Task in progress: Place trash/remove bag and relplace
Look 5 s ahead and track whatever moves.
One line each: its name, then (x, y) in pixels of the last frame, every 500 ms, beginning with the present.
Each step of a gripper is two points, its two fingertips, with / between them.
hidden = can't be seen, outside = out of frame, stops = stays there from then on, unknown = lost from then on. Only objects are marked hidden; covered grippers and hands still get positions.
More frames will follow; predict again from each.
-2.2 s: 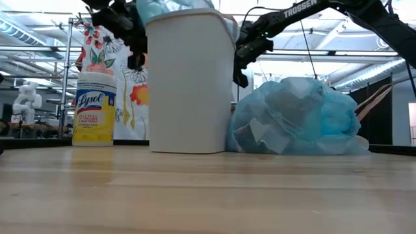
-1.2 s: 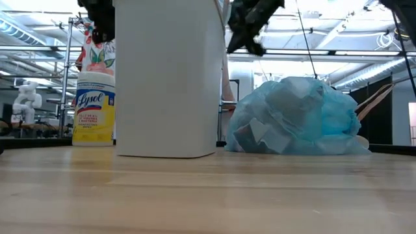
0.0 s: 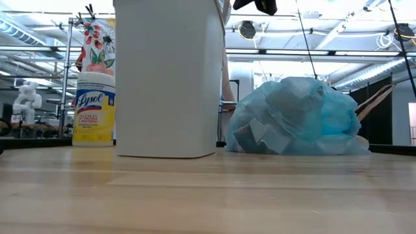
robot's left gripper: outside (153, 17)/(154, 9) (155, 28)/(156, 18) (156, 28)/(157, 18) (154, 29)/(155, 19) (152, 30)/(153, 20) (152, 26)/(152, 25) (153, 36)/(153, 36) (142, 53)/(142, 53) (138, 52)/(138, 50) (141, 54)/(143, 46)
robot's right gripper: (235, 8)/(235, 8) (230, 16)/(233, 21) (230, 17)/(234, 23) (225, 15)/(229, 21) (227, 11)/(231, 18) (227, 21)/(228, 23) (227, 23)/(227, 23) (228, 29)/(228, 29) (235, 45)/(235, 45) (238, 46)/(238, 46) (235, 43)/(239, 49)

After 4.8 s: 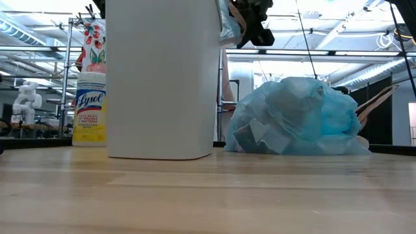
empty blue drawstring trash bag: (177, 14) (177, 14) (177, 14) (177, 14) (177, 14) (176, 14) (176, 14) (174, 13) (172, 12) stops
robot's left gripper: (141, 53)/(142, 47) (142, 48)/(144, 39) (134, 19)/(134, 10) outside (130, 1)/outside outside outside outside outside outside outside
robot's right gripper: (236, 44)/(238, 47) (238, 29)/(243, 37) (240, 5)/(243, 15) outside outside outside outside outside outside outside outside

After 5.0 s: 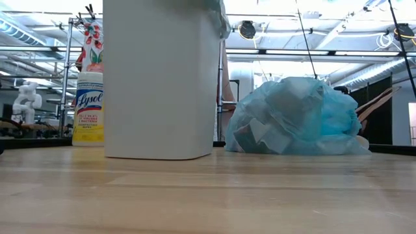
robot's left gripper: outside outside outside outside outside outside outside outside outside (80, 11)/(80, 11) outside

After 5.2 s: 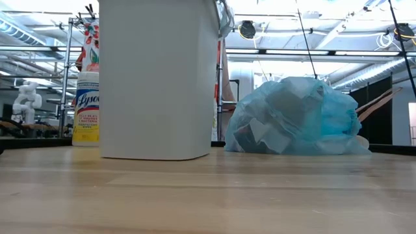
robot's left gripper: outside outside outside (100, 9)/(99, 8) (94, 6)/(94, 5) outside outside outside outside outside (114, 5)/(113, 5)
robot's right gripper: outside outside outside outside outside outside outside outside outside outside (219, 4)/(219, 4)

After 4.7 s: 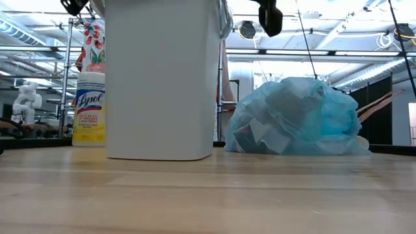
empty blue drawstring trash bag: (164, 12) (162, 13) (164, 21) (169, 14) stops
robot's left gripper: outside (120, 21)/(120, 21) (118, 37)/(118, 37) (107, 18)/(107, 18) (120, 27)/(120, 27) (134, 51)/(134, 51) (123, 18)/(122, 17) (101, 18)/(100, 16) (101, 38)/(100, 37) (101, 51)/(100, 50) (102, 51)/(101, 51)
robot's right gripper: outside (215, 19)/(215, 19) (220, 55)/(220, 55) (243, 21)/(243, 21) (236, 30)/(236, 30) (226, 56)/(226, 56) (258, 35)/(258, 35) (279, 51)/(279, 51) (290, 45)/(290, 45) (299, 63)/(299, 63) (305, 78)/(305, 78)

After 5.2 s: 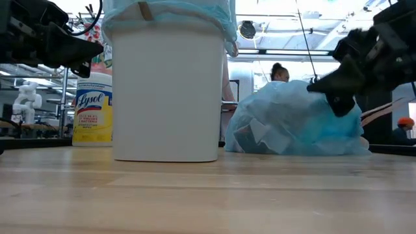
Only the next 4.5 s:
robot's left gripper: (102, 52)/(101, 51) (102, 51)/(101, 51) (105, 53)/(104, 53) (105, 54)/(104, 53) (111, 59)/(110, 58) stops
robot's right gripper: (308, 91)/(308, 91) (323, 63)/(323, 63) (337, 51)/(337, 51) (336, 57)/(336, 57) stops

